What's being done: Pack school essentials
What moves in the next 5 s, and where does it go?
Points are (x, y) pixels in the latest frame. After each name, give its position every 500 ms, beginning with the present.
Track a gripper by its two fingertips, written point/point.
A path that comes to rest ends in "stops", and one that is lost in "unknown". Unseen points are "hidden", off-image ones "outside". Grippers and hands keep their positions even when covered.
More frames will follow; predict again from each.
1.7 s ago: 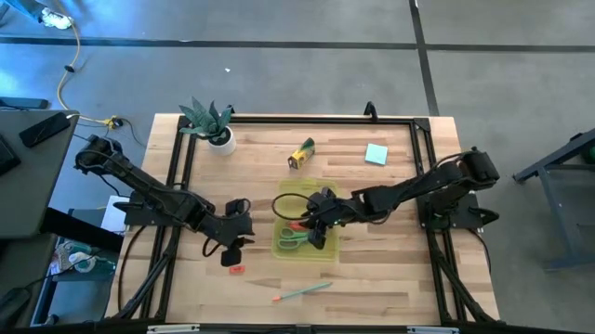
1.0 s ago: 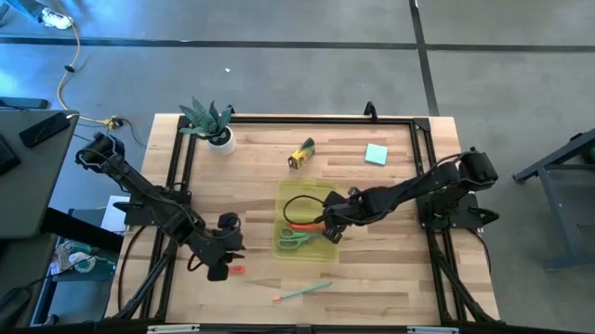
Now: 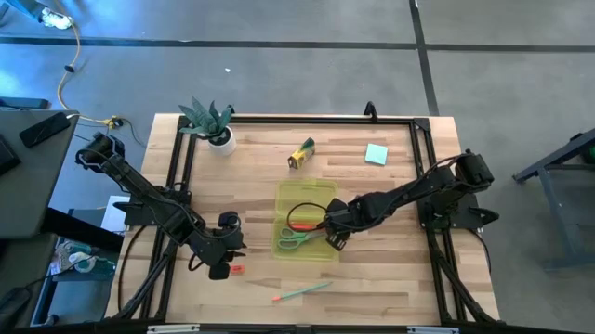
green scissors: (299, 238) (298, 228) (297, 221) (297, 225) stops
orange pencil: (312, 228) (313, 223) (315, 219) (317, 224) (315, 224) (310, 226) (306, 228) (303, 230) (302, 232) stops
robot's left gripper: (246, 248)/(245, 254) (246, 248)/(245, 255) (246, 248)/(245, 255) (246, 248)/(245, 254) (246, 248)/(245, 254) (246, 248)/(245, 254) (246, 248)/(245, 254) (246, 248)/(245, 254) (246, 248)/(245, 254) (246, 248)/(245, 254) (250, 225)/(251, 231)
robot's right gripper: (338, 229)/(342, 224) (339, 228)/(342, 226) (340, 230)/(341, 230) (341, 235)/(342, 235) (339, 232)/(339, 232) (338, 230)/(338, 230) (330, 232)/(330, 232) (324, 235)/(324, 235) (324, 235)/(324, 235) (324, 236)/(326, 229) (324, 244)/(326, 237)

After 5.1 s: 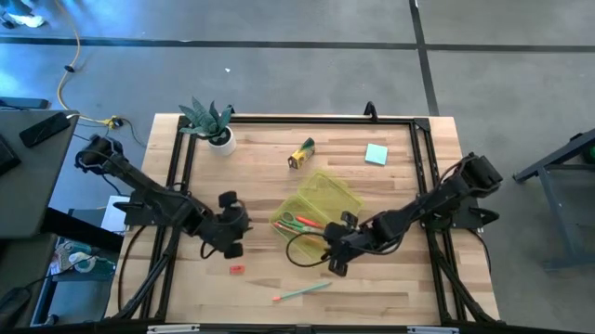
robot's left gripper: (252, 220)/(252, 226) (255, 207)/(256, 213) (264, 202)/(265, 207) (268, 209)/(269, 214) (270, 225)/(270, 230) (273, 237)/(272, 242) (270, 242)/(269, 248) (263, 252)/(262, 257) (273, 273)/(271, 279) (272, 279)/(271, 287) (276, 296)/(273, 306)
robot's right gripper: (326, 250)/(328, 243) (345, 250)/(348, 243) (344, 240)/(348, 234) (342, 232)/(347, 226) (342, 227)/(347, 221) (341, 223)/(346, 217) (343, 218)/(347, 211) (349, 216)/(353, 210) stops

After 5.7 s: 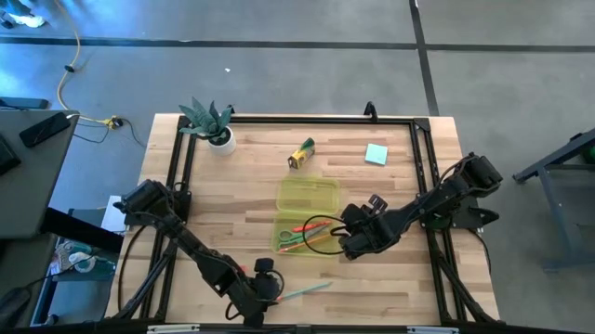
teal pencil: (302, 291) (302, 291) (302, 291) (303, 288) (305, 288) (304, 288) (306, 262) (305, 237) (305, 231) stops
robot's left gripper: (280, 292)/(278, 304) (281, 292)/(279, 304) (280, 289)/(279, 301) (278, 282)/(277, 289) (278, 286)/(278, 287) (279, 288)/(279, 289) (284, 269)/(284, 270) (281, 237)/(281, 238) (281, 232)/(282, 234) (283, 233)/(284, 242) (264, 243)/(264, 251)

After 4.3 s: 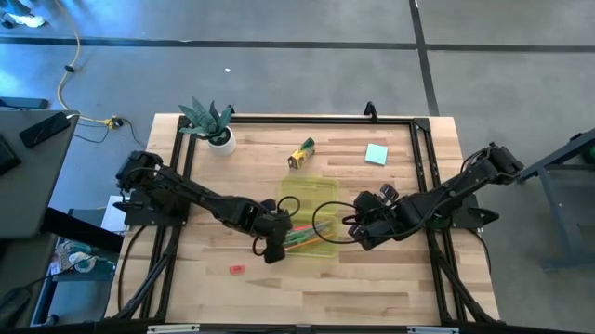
red eraser: (237, 269) (237, 269) (237, 269) (237, 269) (237, 270) (238, 270) (237, 269) (247, 264) (272, 251) (287, 238) (287, 238)
robot's left gripper: (284, 232)/(285, 238) (277, 239)/(277, 247) (247, 252)/(247, 261) (234, 264)/(233, 275) (235, 261)/(235, 273) (237, 260)/(237, 272) (237, 262)/(238, 266) (247, 263)/(247, 267) (281, 242)/(281, 246) (287, 230)/(287, 238) (286, 232)/(285, 240)

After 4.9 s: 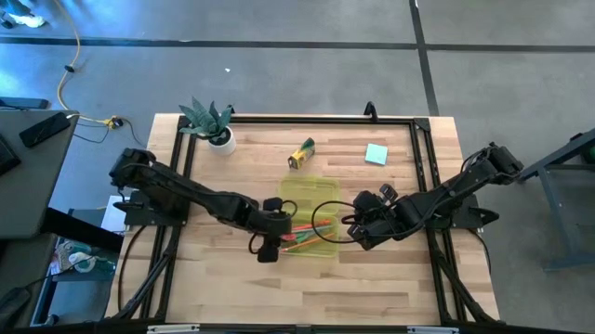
robot's left gripper: (287, 232)/(286, 240) (273, 231)/(272, 238) (250, 232)/(249, 238) (240, 221)/(240, 223) (236, 207)/(236, 207) (236, 194)/(236, 194) stops
robot's right gripper: (354, 210)/(360, 204) (353, 210)/(359, 203) (353, 209)/(358, 203) (353, 209)/(358, 203) (354, 197)/(360, 191) (361, 172)/(367, 167) (372, 146)/(378, 142) (374, 136)/(380, 132) (375, 141)/(380, 136) (375, 148)/(378, 142) (373, 152)/(380, 137)

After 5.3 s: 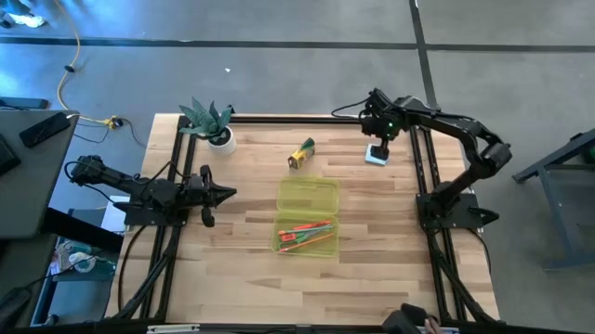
light blue sticky note pad: (377, 154) (377, 154) (377, 154) (377, 154) (366, 166) (349, 186) (332, 206) (323, 227) (319, 234) stops
robot's right gripper: (374, 154)/(379, 135) (374, 161)/(378, 143) (373, 164)/(378, 147) (373, 164)/(379, 148) (372, 161)/(379, 149) (353, 171)/(359, 157) (327, 210)/(331, 194) (320, 243)/(323, 225) (319, 246)/(322, 228) (316, 242)/(320, 220) (313, 218)/(316, 195)

